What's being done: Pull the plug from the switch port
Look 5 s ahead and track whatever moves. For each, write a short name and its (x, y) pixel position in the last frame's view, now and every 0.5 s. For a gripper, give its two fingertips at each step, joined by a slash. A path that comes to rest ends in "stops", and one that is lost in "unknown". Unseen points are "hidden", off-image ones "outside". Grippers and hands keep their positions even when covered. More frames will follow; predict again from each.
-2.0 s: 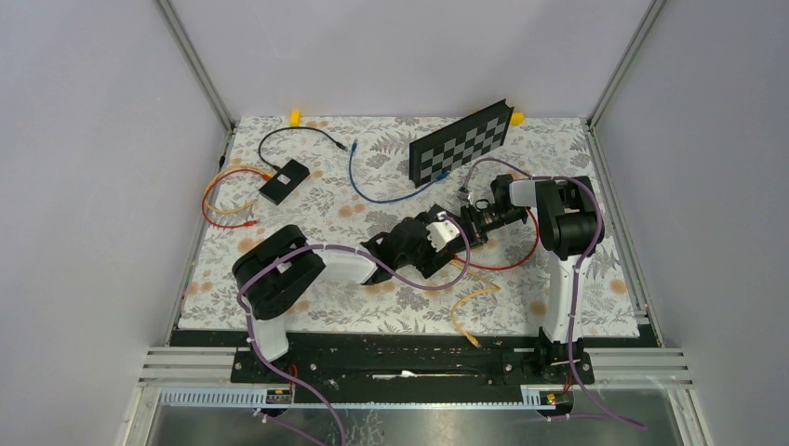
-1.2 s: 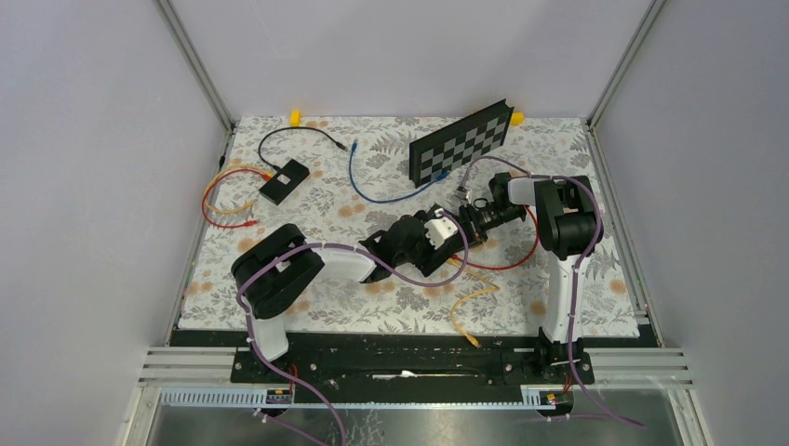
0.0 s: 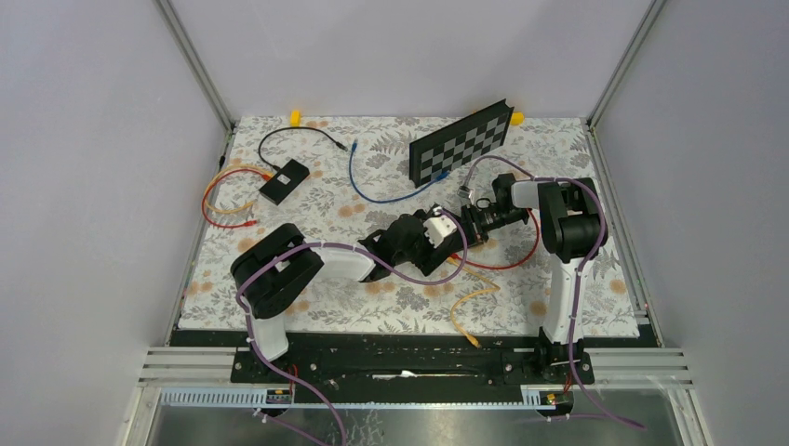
yellow network cable: (472, 298) (470, 298) (469, 298) (466, 298) (463, 298) (457, 299) (456, 299) (457, 299) (460, 298) stops
robot's left gripper: (423, 233)/(441, 257) (422, 232)/(439, 256) (421, 232)/(439, 256) (420, 231)/(437, 254) (418, 230)/(437, 253) (400, 226)/(419, 250) (393, 234)/(411, 255) (400, 237)/(416, 257) (402, 238)/(418, 259) stops

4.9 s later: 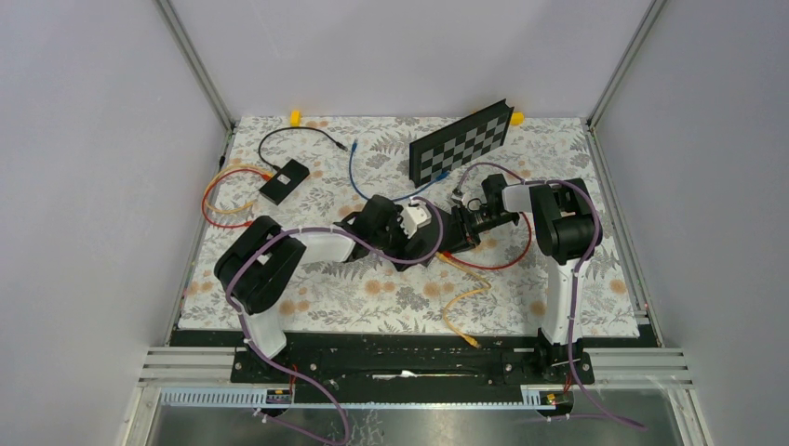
robot's left gripper: (405, 240)/(419, 263) (404, 240)/(419, 265) (409, 241)/(422, 270) (419, 235)/(432, 264) (421, 237)/(434, 261) (422, 237)/(436, 260) stops

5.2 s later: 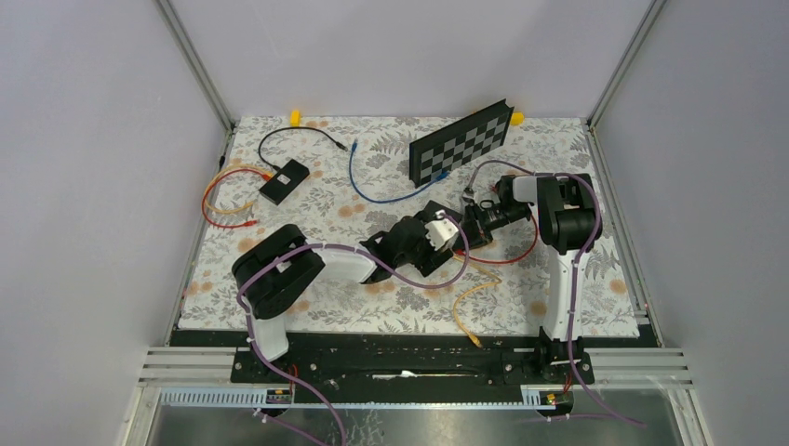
red network cable: (512, 235) (506, 236) (499, 237) (492, 238) (488, 237) (481, 235) (453, 222) (420, 206) (388, 191) stops
robot's left gripper: (422, 233)/(439, 258) (411, 224)/(430, 251) (425, 223)/(444, 246) (451, 226)/(466, 236) (458, 223)/(469, 227) (457, 221)/(457, 221) (430, 210)/(430, 210) (384, 179)/(384, 179) (360, 176)/(360, 176) (353, 163)/(357, 164) (333, 163)/(356, 167)
robot's right gripper: (454, 249)/(455, 250) (456, 213)/(457, 213) (439, 194)/(440, 194) (440, 185)/(441, 185) (439, 183)/(440, 183) (438, 183)/(442, 184) (455, 168)/(463, 169) (464, 175)/(473, 174) (464, 181)/(473, 180) stops

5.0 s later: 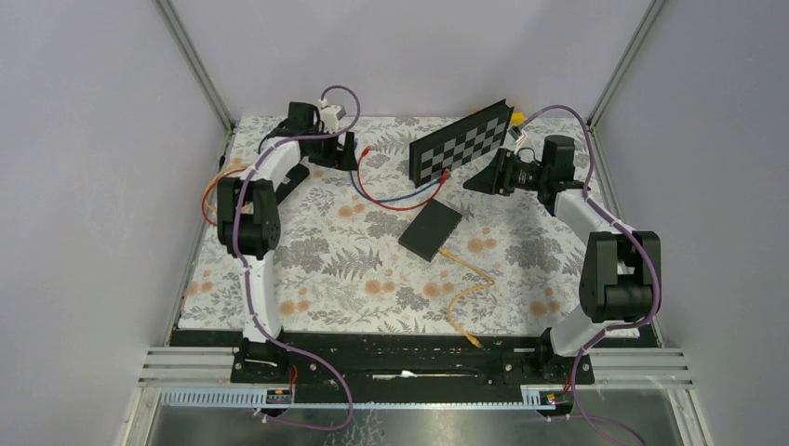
robot's left gripper: (334, 162)/(357, 167) (354, 193)/(375, 214) (392, 230)/(405, 257) (401, 234)/(416, 260) (407, 233)/(423, 255) stops
robot's right gripper: (464, 185)/(471, 185) (465, 201)/(476, 203) (450, 236)/(463, 233) (447, 247)/(459, 247) (443, 246)/(451, 247) (441, 248)/(446, 249) stops

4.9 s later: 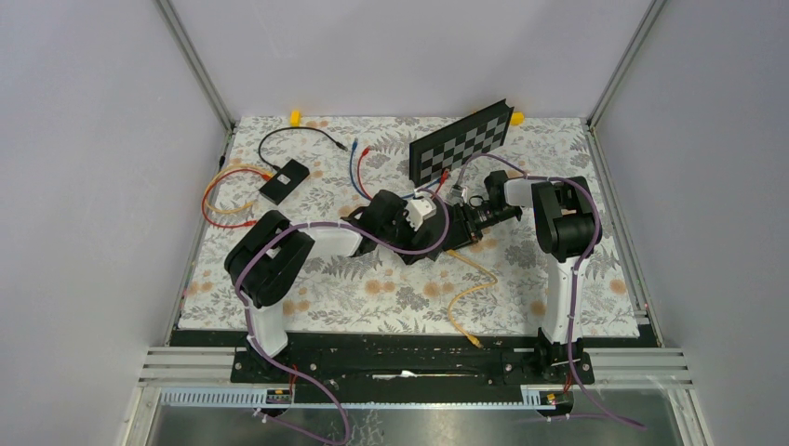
robot's left gripper: (411, 234)/(426, 255) (411, 235)/(426, 256) (411, 235)/(426, 257) (409, 238)/(425, 262) (404, 230)/(423, 256) (423, 239)/(437, 271) (426, 239)/(440, 267) (430, 242)/(439, 260) (434, 242)/(442, 257) stops

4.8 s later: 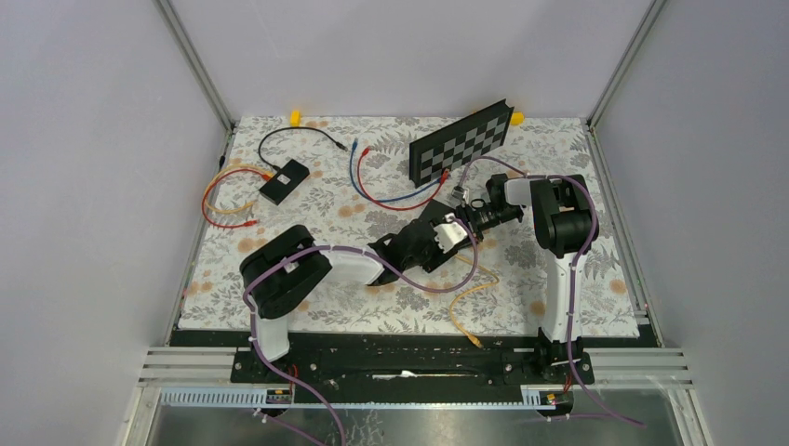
yellow network cable: (469, 293) (469, 293) (469, 295) (469, 296) (470, 297) (471, 289) (473, 281) (475, 275) (475, 274) (474, 260) (461, 229)
robot's left gripper: (435, 240)/(444, 255) (433, 238)/(446, 257) (425, 233)/(441, 257) (427, 235)/(440, 257) (426, 234)/(441, 257) (419, 231)/(437, 258) (417, 211)/(433, 242) (465, 252)/(468, 287) (472, 295)/(472, 298) (467, 280)/(467, 280) (428, 241)/(428, 241)
robot's right gripper: (445, 251)/(446, 252) (445, 251)/(446, 252) (446, 251)/(447, 251) (446, 251)/(447, 252) (450, 254)/(451, 255) (455, 250)/(456, 250) (469, 208)/(470, 208) (468, 191)/(469, 191) (472, 198)/(474, 198) (472, 200)/(480, 196) (483, 195)/(494, 188)

